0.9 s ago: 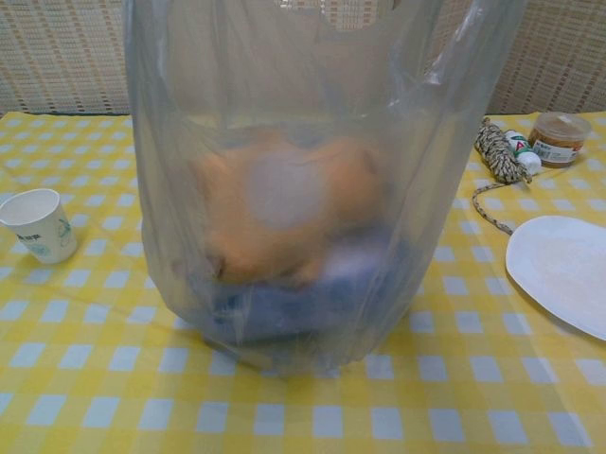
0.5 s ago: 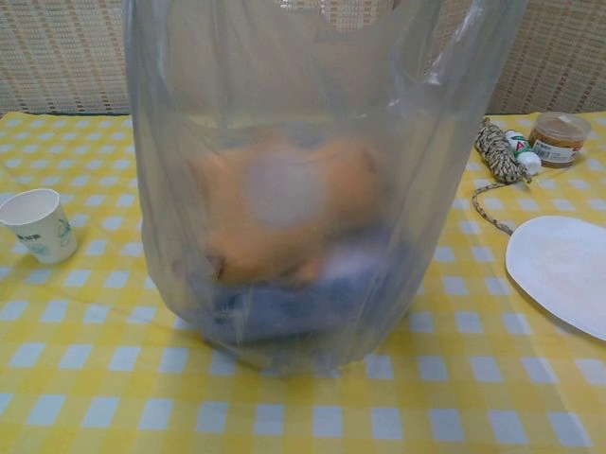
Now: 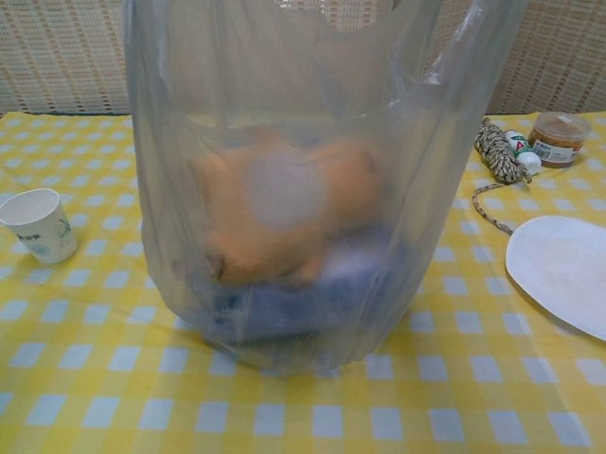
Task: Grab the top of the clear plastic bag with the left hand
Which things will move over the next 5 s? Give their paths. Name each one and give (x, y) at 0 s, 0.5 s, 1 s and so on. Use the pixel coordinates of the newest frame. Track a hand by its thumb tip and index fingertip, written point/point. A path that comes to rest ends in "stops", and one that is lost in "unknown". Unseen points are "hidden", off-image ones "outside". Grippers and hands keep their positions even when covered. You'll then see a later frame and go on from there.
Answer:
clear plastic bag: (311, 170) (311, 170) (311, 170) (311, 170) (311, 170) (314, 172) (317, 174) (319, 178) (320, 185) (320, 188) (310, 178)
black five-fingered robot hand: outside (0, 189)/(22, 33) (11, 180)/(79, 18) (36, 173)/(134, 5) (95, 177)/(197, 0) (162, 184)/(272, 0) (257, 191)/(371, 9) (346, 136)/(455, 5) (450, 63)/(541, 0) (530, 10)/(598, 0) (485, 0)/(533, 0)

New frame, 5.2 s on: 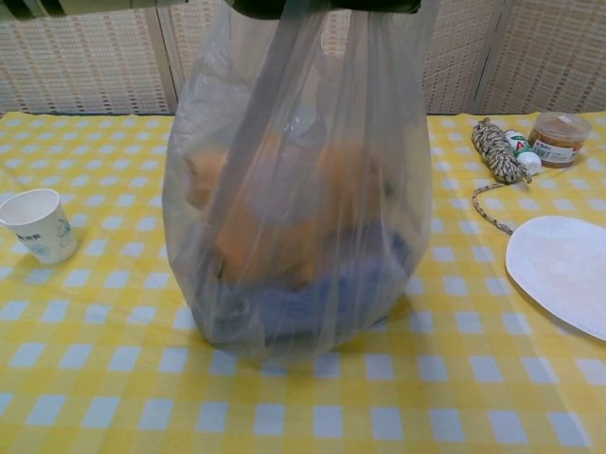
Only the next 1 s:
clear plastic bag: (299, 174) (286, 157) (298, 109)
orange plush toy: (284, 206) (284, 201) (295, 123)
blue package: (301, 253) (297, 250) (309, 206)

